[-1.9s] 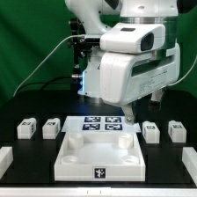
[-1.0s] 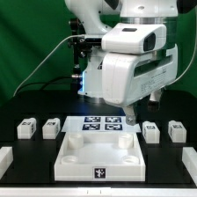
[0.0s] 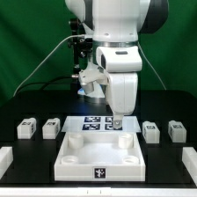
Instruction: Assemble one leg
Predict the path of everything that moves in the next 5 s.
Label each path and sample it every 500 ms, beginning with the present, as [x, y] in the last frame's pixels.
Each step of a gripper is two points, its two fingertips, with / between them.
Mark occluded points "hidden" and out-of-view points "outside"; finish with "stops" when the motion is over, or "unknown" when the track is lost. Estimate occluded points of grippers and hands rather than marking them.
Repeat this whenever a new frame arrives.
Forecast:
white square tabletop: [100, 156] [101, 156] [105, 159] [104, 159] [106, 159] [145, 169] [149, 170] stops
gripper: [114, 128]/[109, 116] [103, 146]/[101, 131] [101, 139]/[101, 137] [101, 139]/[101, 138] [106, 139]/[106, 138] [137, 148]/[137, 146] [143, 150]/[142, 148] [143, 154]/[141, 145] [144, 158]/[139, 141] [144, 158]/[139, 141] [148, 139]/[153, 123]

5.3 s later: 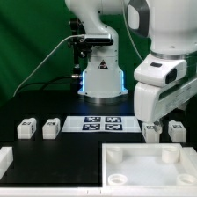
white table leg with tags: [177, 131] [177, 131] [177, 131] [177, 131] [177, 131] [180, 131] [181, 129] [178, 123] [177, 115] [179, 104] [174, 104]
gripper: [162, 131]/[178, 119] [160, 127]/[188, 122] [160, 125]/[187, 121] [165, 124]/[192, 122] [167, 127]/[193, 125] [171, 130]/[194, 129] [177, 130]/[188, 129] [176, 129]/[188, 129] [171, 100]/[184, 98] [166, 99]/[180, 96] [164, 100]/[180, 97]

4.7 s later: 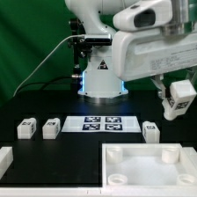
white table leg with tags: [179, 100] [173, 109] [177, 126] [187, 142] [189, 147] [190, 152] [189, 157] [190, 162] stops
gripper: [169, 97]/[185, 93] [157, 101]/[173, 99] [164, 118]/[182, 116] [177, 139]/[194, 136] [179, 148]/[195, 145] [180, 148]/[195, 145] [177, 150]/[193, 147] [178, 157]/[194, 155] [171, 160]/outside [167, 160]/outside [168, 156]/outside

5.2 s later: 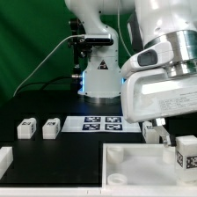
gripper: [175, 146]/outside [174, 152]/outside [176, 154]/outside [180, 152]/outside [179, 151]/outside [188, 149]/outside [188, 150]/outside [174, 152]/outside [164, 158]/outside [177, 156]/[195, 157] [182, 154]/[188, 162]

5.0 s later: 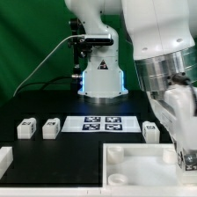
gripper: [182, 154]/[188, 162] [181, 151]/[195, 164] [170, 154]/outside [175, 158]/outside [181, 157]/outside [186, 155]/[194, 162] [189, 151]/outside [177, 151]/outside [168, 157]/outside [180, 156]/outside [183, 153]/[194, 160]

